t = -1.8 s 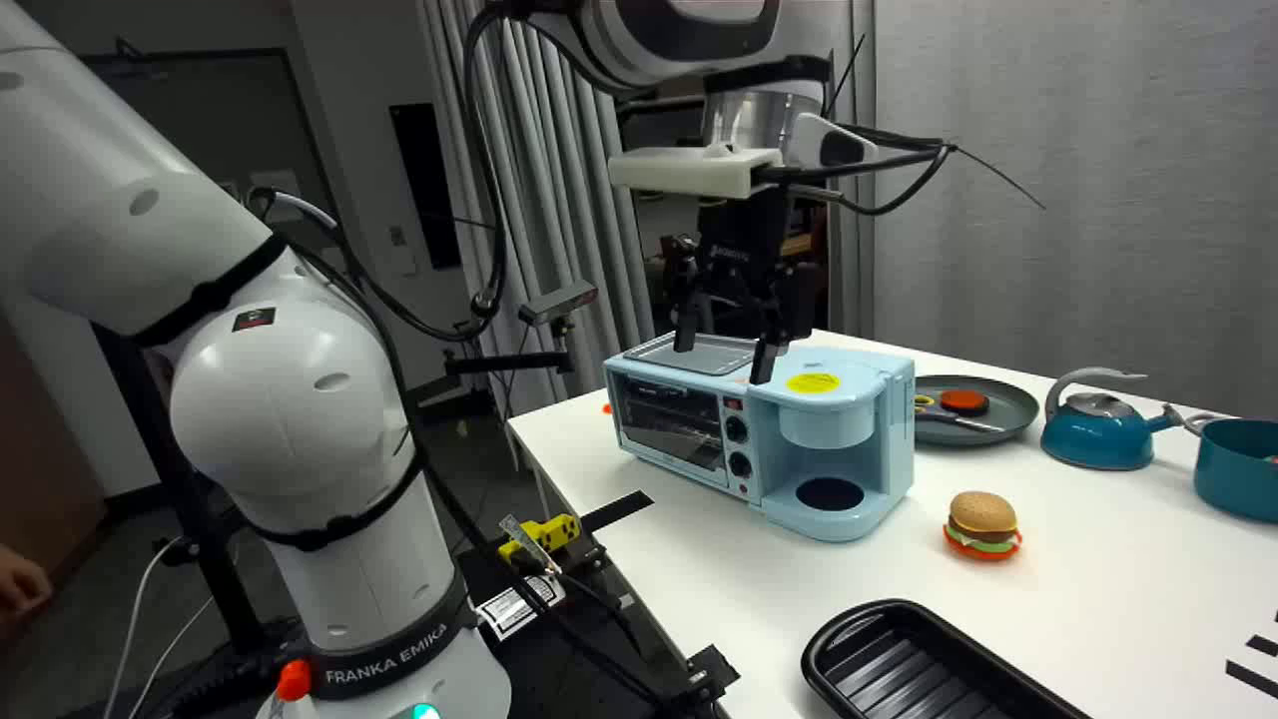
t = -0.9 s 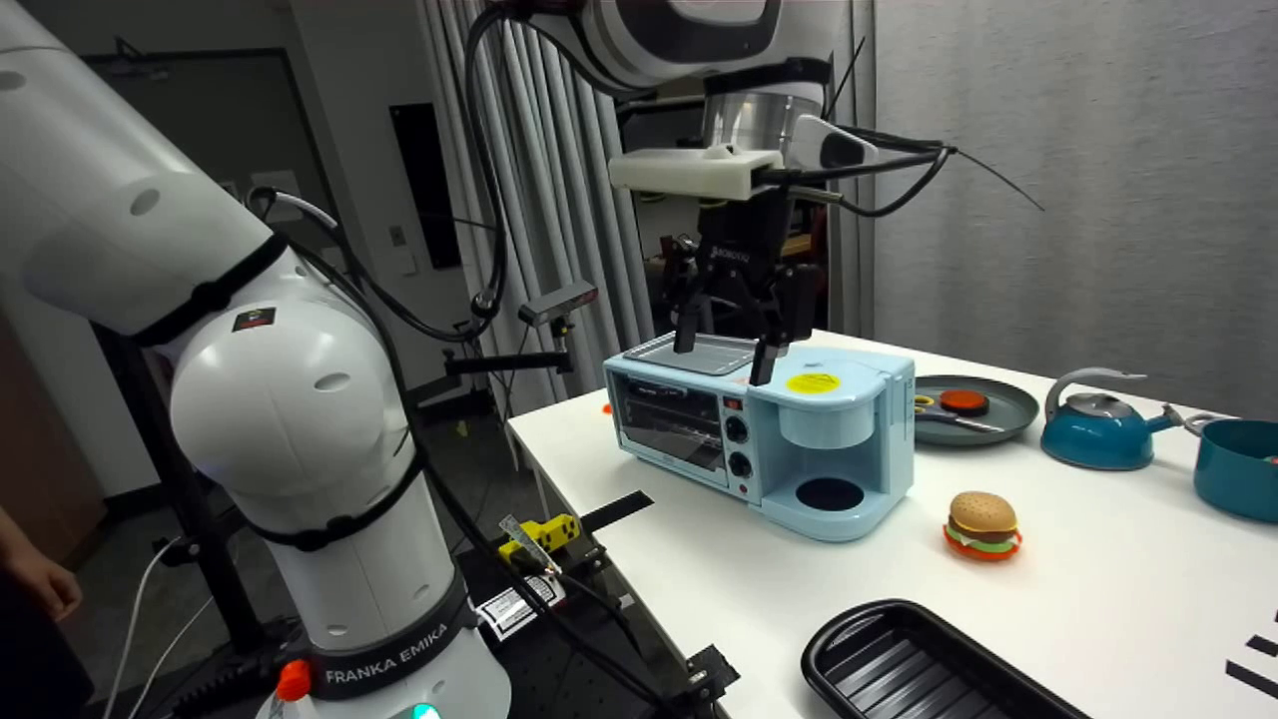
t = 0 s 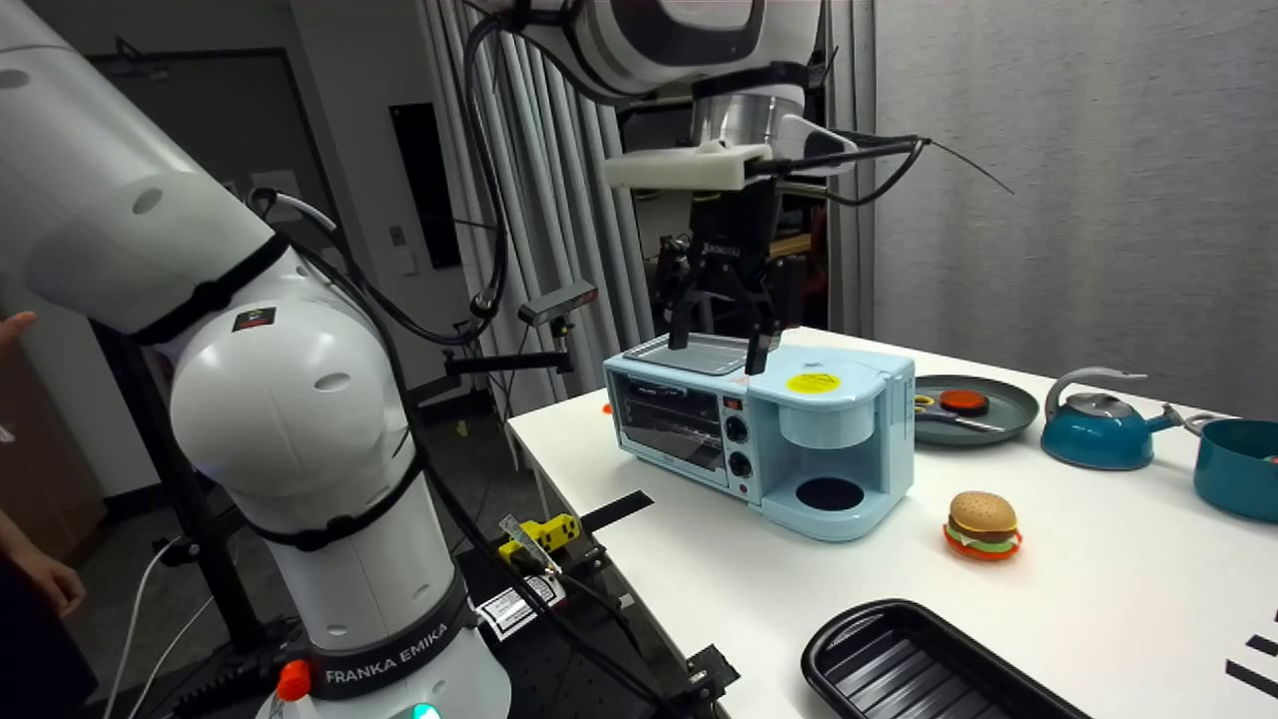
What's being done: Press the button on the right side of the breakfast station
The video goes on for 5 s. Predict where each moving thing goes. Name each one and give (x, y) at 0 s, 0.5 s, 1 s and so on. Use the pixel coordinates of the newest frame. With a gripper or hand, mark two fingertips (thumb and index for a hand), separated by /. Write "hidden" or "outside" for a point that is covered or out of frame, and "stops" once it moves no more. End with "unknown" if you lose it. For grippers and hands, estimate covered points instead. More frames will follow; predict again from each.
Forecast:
human hand on the left: (64, 601)/(82, 595) (54, 599)/(70, 595) (54, 595)/(70, 591) (49, 594)/(64, 591) (49, 593)/(63, 592) (50, 593)/(64, 593) (47, 592)/(61, 593) (42, 590)/(56, 593) (40, 589)/(54, 593) (39, 590)/(53, 594) (28, 599)/(41, 603)
human hand on the right: (34, 316)/(10, 344) (56, 284)/(97, 336) (124, 286)/(170, 336) (151, 280)/(192, 331) (163, 276)/(202, 328) (169, 274)/(207, 326) (168, 278)/(207, 327) (165, 283)/(206, 329) (159, 291)/(202, 329) (149, 306)/(194, 330) (167, 346)/(205, 372)
gripper: (755, 371)/(683, 349) (768, 349)/(695, 341) (813, 330)/(740, 330) (839, 329)/(769, 332) (850, 326)/(783, 329) (843, 332)/(780, 334) (830, 338)/(785, 341) (815, 346)/(806, 346) (815, 345)/(815, 346) (817, 352)/(817, 352) (815, 361)/(814, 361)

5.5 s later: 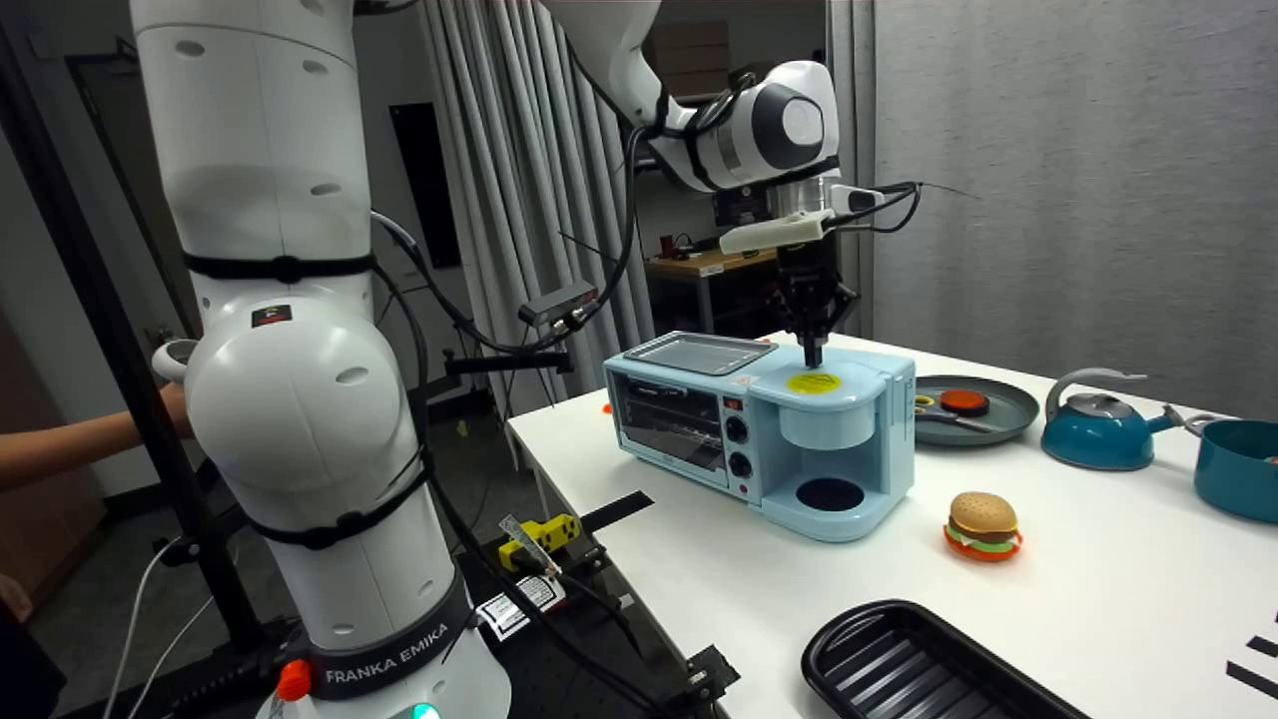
light blue coffee filter basket: (827, 419) (847, 430) (857, 433) stops
human hand on the left: (18, 607)/(30, 611) outside (24, 605)/(40, 609) (28, 602)/(45, 605) (31, 600)/(48, 601) (28, 601)/(44, 601) (27, 600)/(43, 600) (26, 599)/(42, 599) (35, 578)/(51, 581) (34, 522)/(48, 538) (18, 487)/(24, 513)
human hand on the right: (184, 383)/(216, 411) (200, 419)/(228, 452) (155, 375)/(194, 397) (76, 315)/(125, 335) (18, 277)/(57, 307) (5, 264)/(15, 305) (14, 238)/(24, 301) (21, 214)/(31, 298) (16, 225)/(19, 309) (16, 238)/(12, 320) outside
gripper: (817, 363)/(816, 363) (827, 366)/(827, 366) (828, 365)/(827, 365) (822, 367)/(822, 367) (789, 379)/(789, 379) (760, 365)/(760, 365) (755, 329)/(750, 330) (774, 305)/(735, 318) (783, 295)/(723, 315) stops

